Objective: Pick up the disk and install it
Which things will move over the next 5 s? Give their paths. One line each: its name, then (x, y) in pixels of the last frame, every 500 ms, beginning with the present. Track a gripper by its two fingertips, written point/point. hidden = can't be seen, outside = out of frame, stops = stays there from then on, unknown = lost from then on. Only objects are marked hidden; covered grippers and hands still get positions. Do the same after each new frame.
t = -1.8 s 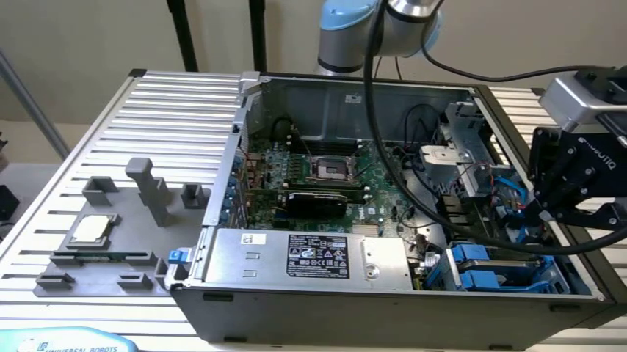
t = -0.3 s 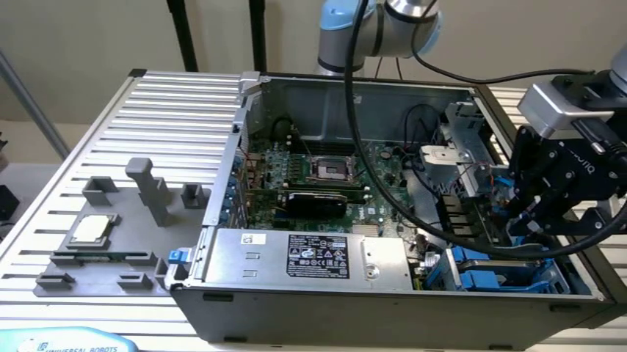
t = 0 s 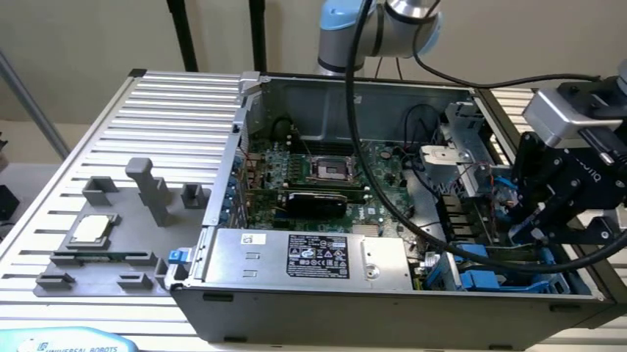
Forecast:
gripper: (512, 217)/(522, 233) (520, 232)/(531, 249) (527, 237)/(538, 254) (533, 235)/(544, 253) stops

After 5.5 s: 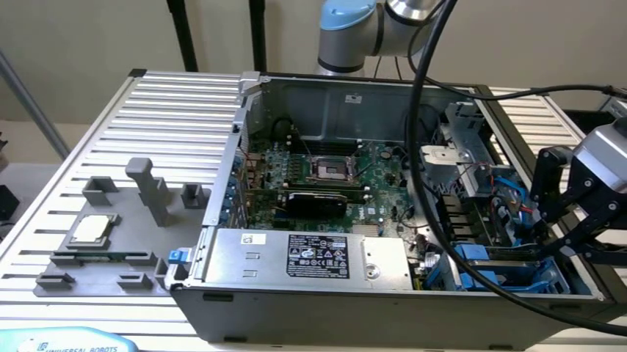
gripper: (534, 233)/(547, 249) (534, 232)/(548, 249) (535, 233)/(548, 248) (538, 236)/(545, 244) (540, 236)/(544, 241) (534, 234)/(538, 239) (524, 233)/(528, 238) (519, 232)/(523, 237) stops

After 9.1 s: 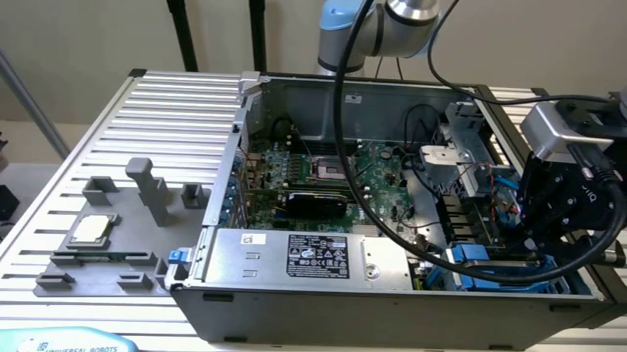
gripper: (516, 240)/(518, 245) (515, 241)/(517, 246) (515, 240)/(517, 245) (514, 240)/(516, 245) (514, 241)/(516, 246) (513, 241)/(515, 246) (513, 242)/(515, 247) (512, 242)/(515, 247) (511, 243)/(514, 248) (515, 234)/(520, 246) (525, 223)/(531, 234)

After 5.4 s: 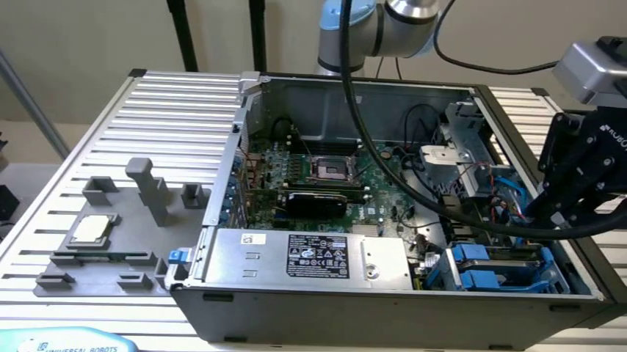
gripper: (534, 213)/(540, 224) (534, 209)/(540, 221) (523, 212)/(529, 223) (518, 212)/(523, 223) (514, 211)/(520, 222) (514, 215)/(520, 225) (516, 219)/(519, 225) (509, 220)/(511, 225) (506, 222)/(508, 227) (508, 225)/(511, 230) (507, 228)/(510, 233)

